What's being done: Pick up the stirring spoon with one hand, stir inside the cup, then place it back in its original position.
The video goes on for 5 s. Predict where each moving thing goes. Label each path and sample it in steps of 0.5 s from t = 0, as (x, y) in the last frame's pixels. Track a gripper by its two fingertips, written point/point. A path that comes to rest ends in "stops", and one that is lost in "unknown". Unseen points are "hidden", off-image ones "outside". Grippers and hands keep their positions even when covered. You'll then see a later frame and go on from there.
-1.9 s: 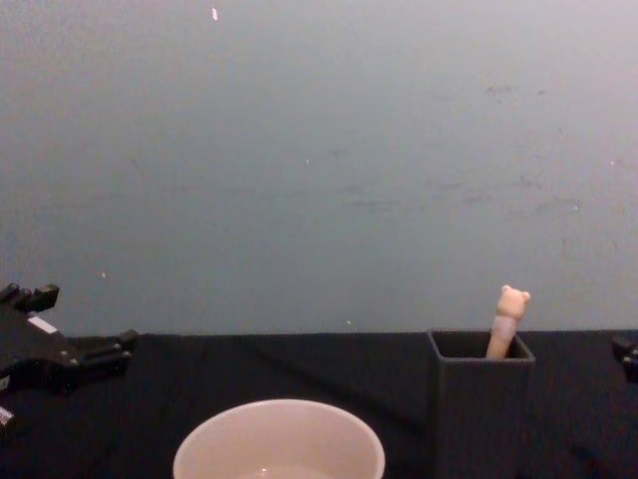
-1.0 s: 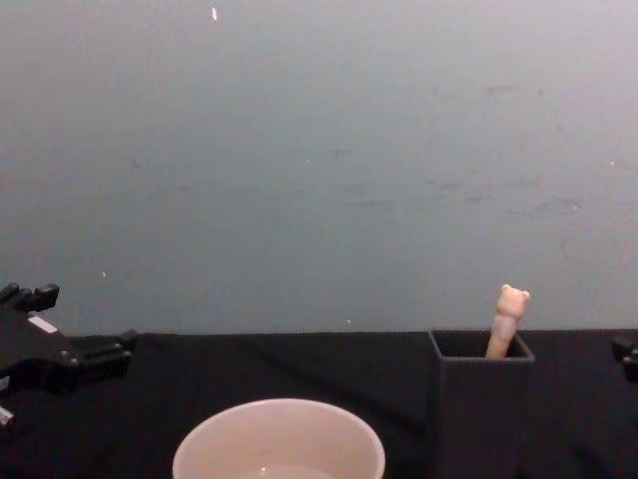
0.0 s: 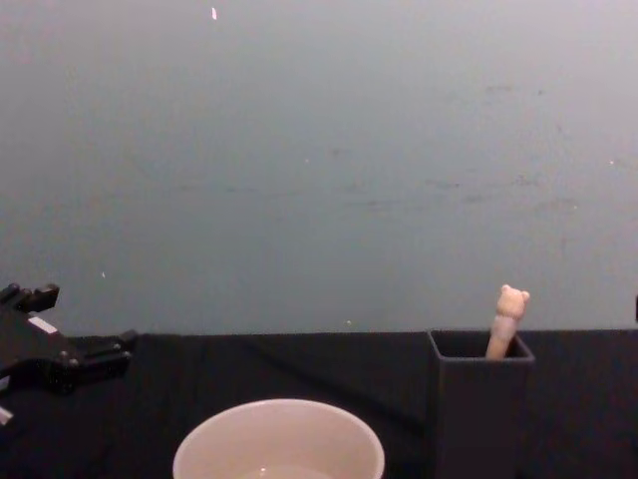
spoon with pink bear handle: (484, 389) (484, 389) (484, 389) (484, 389) (484, 389) (484, 389) (487, 390) (490, 390) (491, 385) (494, 345) (487, 270)
robot's right gripper: outside (576, 342)/(633, 305) (506, 336)/(563, 305) (477, 328)/(534, 301) (476, 326)/(534, 301) (478, 325)/(531, 301) (490, 318)/(519, 306) (501, 315)/(514, 309) (501, 315)/(514, 310) (508, 264)/(521, 261) (529, 158)/(541, 160)

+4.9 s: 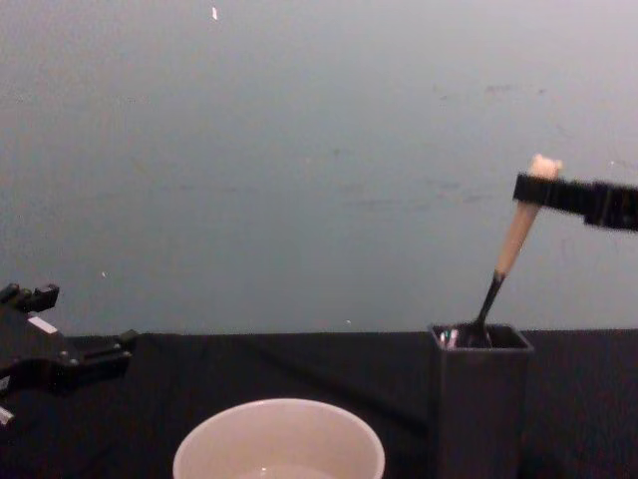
spoon with pink bear handle: (498, 275) (439, 246) (383, 243) (341, 345) (318, 384) (307, 380) (296, 376) (344, 393) (297, 416) (261, 407) (300, 377)
robot's right gripper: (525, 187)/(537, 188) (509, 88)/(521, 92) (402, 156)/(415, 157) (346, 259)/(359, 252) (297, 330)/(311, 319) (238, 328)/(254, 317) (287, 297)/(303, 289) (337, 311)/(350, 302) (295, 338)/(309, 327) (242, 329)/(259, 319) (290, 293)/(306, 286)

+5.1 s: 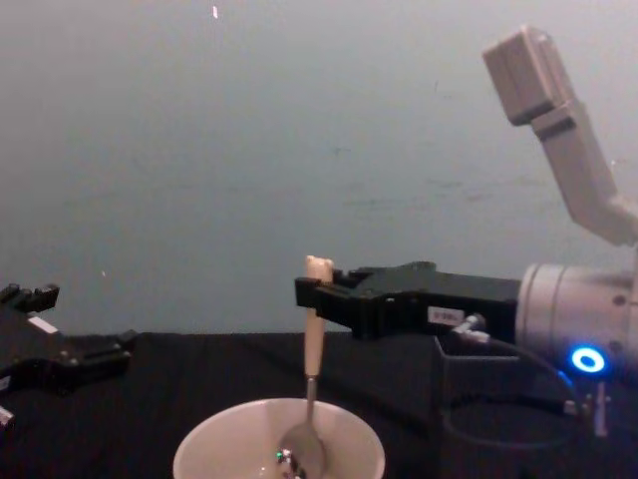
spoon with pink bear handle: (312, 370) (325, 399) (306, 410) (267, 408) (302, 393) (332, 412) (298, 428) (310, 404) (323, 380) (321, 391) (345, 316)
robot's right gripper: (305, 290)/(320, 283) (336, 314)/(350, 304) (282, 346)/(297, 334) (238, 338)/(253, 327) (293, 312)/(307, 302) (331, 335)/(344, 324) (273, 346)/(289, 335) (255, 321)/(271, 312) (320, 300)/(335, 293) (320, 316)/(335, 308) (350, 231)/(365, 229)

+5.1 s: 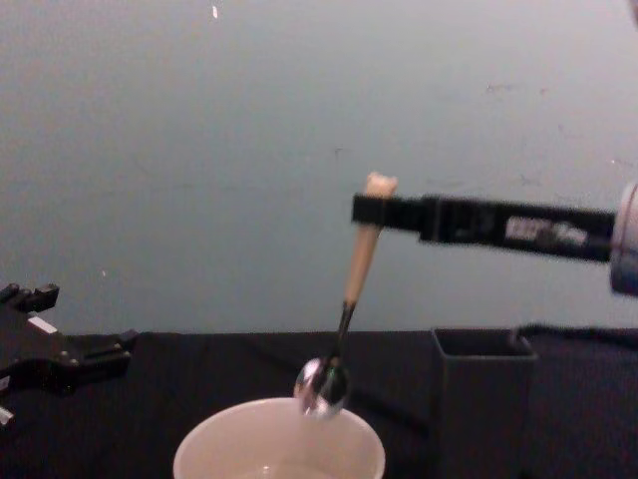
spoon with pink bear handle: (352, 296) (457, 208) (529, 205) (513, 263) (496, 328) (490, 374) (491, 384) stops
robot's right gripper: (364, 207)/(379, 207) (482, 111)/(495, 115) (560, 113)/(572, 116) (530, 173)/(542, 174) (506, 250)/(518, 248) (497, 298)/(510, 295) (496, 309)/(510, 306) (497, 308)/(510, 305) (481, 310)/(518, 301) (473, 312)/(529, 299) (505, 210)/(577, 198)

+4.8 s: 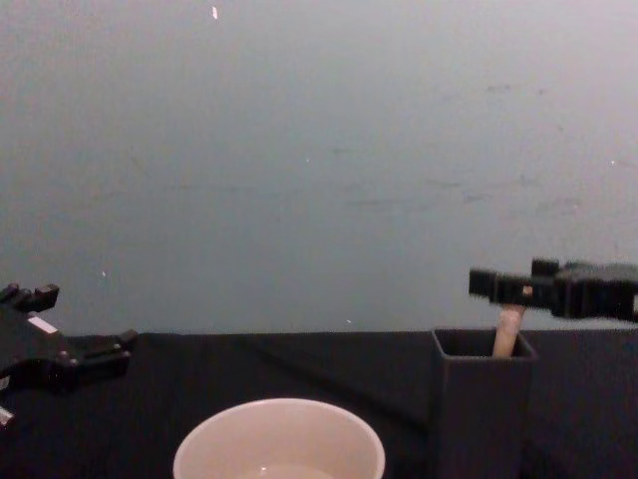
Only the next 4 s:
robot's right gripper: (478, 283)/(538, 270) (560, 202)/outside (583, 362)/outside (581, 372)/outside stops

